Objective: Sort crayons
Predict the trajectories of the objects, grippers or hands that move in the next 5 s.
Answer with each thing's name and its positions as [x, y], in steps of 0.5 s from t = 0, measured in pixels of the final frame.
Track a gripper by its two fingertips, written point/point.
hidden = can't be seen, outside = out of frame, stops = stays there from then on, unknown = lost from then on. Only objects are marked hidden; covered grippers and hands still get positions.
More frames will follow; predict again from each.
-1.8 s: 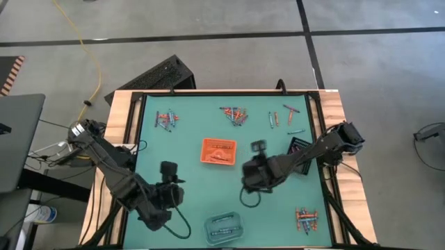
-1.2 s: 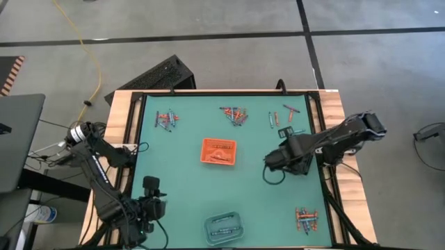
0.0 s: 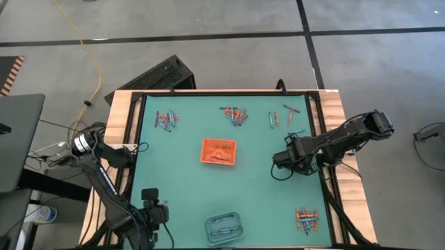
purple crayon: hidden hidden hidden hidden hidden hidden hidden [212, 212] [223, 214] [231, 215] [232, 210]
robot's left gripper: [162, 208]/[162, 217] [159, 206]/[160, 214] [161, 204]/[162, 213] [165, 210]/[165, 210] [175, 212]/[175, 212] [179, 213]/[179, 213] [194, 210]/[194, 210] [213, 212]/[213, 212] [224, 212]/[224, 212] [231, 213]/[231, 213] [233, 209]/[233, 209]
robot's right gripper: [303, 154]/[301, 152] [303, 155]/[301, 151] [302, 156]/[299, 150] [300, 154]/[297, 149] [294, 153]/[291, 147] [276, 164]/[273, 158] [254, 183]/[251, 176] [253, 199]/[250, 191] [249, 202]/[247, 195] [246, 204]/[244, 197] [235, 204]/[234, 197]

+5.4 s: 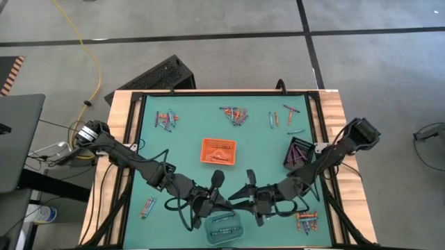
purple crayon: [232, 209] [232, 209] [232, 205] [258, 179] hidden hidden hidden hidden hidden hidden hidden
robot's left gripper: [233, 208]/[233, 208] [232, 208]/[232, 208] [232, 202]/[231, 205] [209, 197]/[206, 207] [194, 207]/[191, 216] [185, 208]/[182, 218] [178, 209]/[175, 219] [171, 206]/[169, 216] [153, 206]/[155, 215] [151, 209]/[154, 217] [152, 207]/[155, 212]
robot's right gripper: [231, 207]/[229, 199] [226, 208]/[226, 204] [226, 203]/[226, 203] [259, 172]/[259, 172] [294, 152]/[294, 152] [302, 151]/[302, 151] [304, 154]/[303, 151] [303, 151]/[300, 146] [298, 152]/[296, 147] [293, 153]/[291, 148] [291, 154]/[289, 149]

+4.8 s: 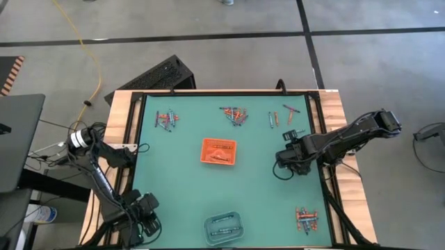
teal crayon: hidden hidden hidden hidden hidden [189, 216] [207, 219] [218, 225] [219, 223] [216, 221] [210, 219]
teal plastic basket: [224, 228] [224, 228] [224, 228] [224, 228] [224, 228] [224, 228] [224, 228] [224, 228] [224, 228] [220, 227] [212, 224]
robot's left gripper: [153, 209]/[156, 214] [150, 208]/[153, 213] [152, 212]/[155, 216] [157, 213]/[157, 214] [168, 212]/[168, 212] [189, 218]/[189, 218] [209, 222]/[209, 222] [217, 231]/[217, 231] [221, 224]/[220, 226] [217, 226]/[216, 230] [192, 219]/[192, 223]

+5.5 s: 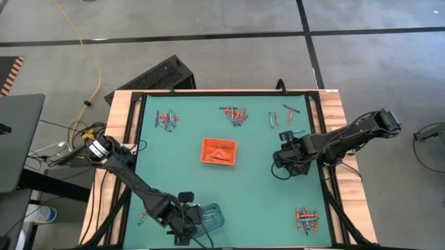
teal crayon: [204, 217] [204, 217] [204, 217] [204, 217] hidden [209, 222] [214, 219] [220, 221] [221, 220] stops
teal plastic basket: [205, 221] [205, 221] [205, 221] [205, 221] [206, 221] [207, 223] [213, 222] [221, 226] stops
robot's left gripper: [195, 219]/[195, 223] [196, 206]/[196, 210] [200, 206]/[200, 210] [200, 203]/[201, 212] [205, 208]/[204, 211] [214, 211]/[214, 211] [220, 210]/[220, 210] [227, 215]/[227, 215] [227, 208]/[227, 210] [227, 206]/[227, 213] [217, 198]/[216, 205]

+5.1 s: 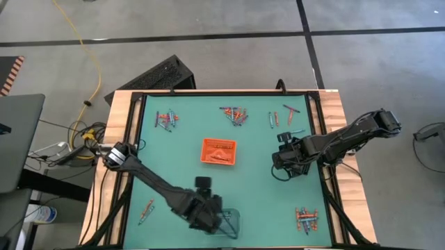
robot's left gripper: [209, 197]/[208, 204] [176, 198]/[177, 206] [153, 200]/[156, 207] [145, 201]/[149, 207] [145, 203]/[149, 208] [149, 202]/[150, 203] [156, 198]/[156, 198] [178, 185]/[178, 185] [198, 165]/[198, 165] [215, 153]/[215, 153] [220, 150]/[220, 151]

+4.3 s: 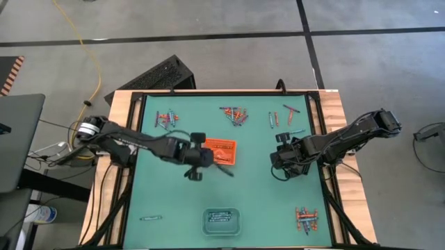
teal crayon: [151, 218] [151, 218] [151, 218] [151, 218] [151, 218] hidden hidden hidden hidden hidden [183, 215]
robot's left gripper: [209, 155]/[209, 155] [218, 151]/[218, 151] [220, 149]/[220, 154] [208, 159]/[207, 166] [175, 201]/[173, 208] [163, 212]/[162, 220] [148, 214]/[149, 221] [150, 214]/[151, 220] [153, 218]/[153, 219] [160, 217]/[160, 217] [185, 214]/[185, 214]

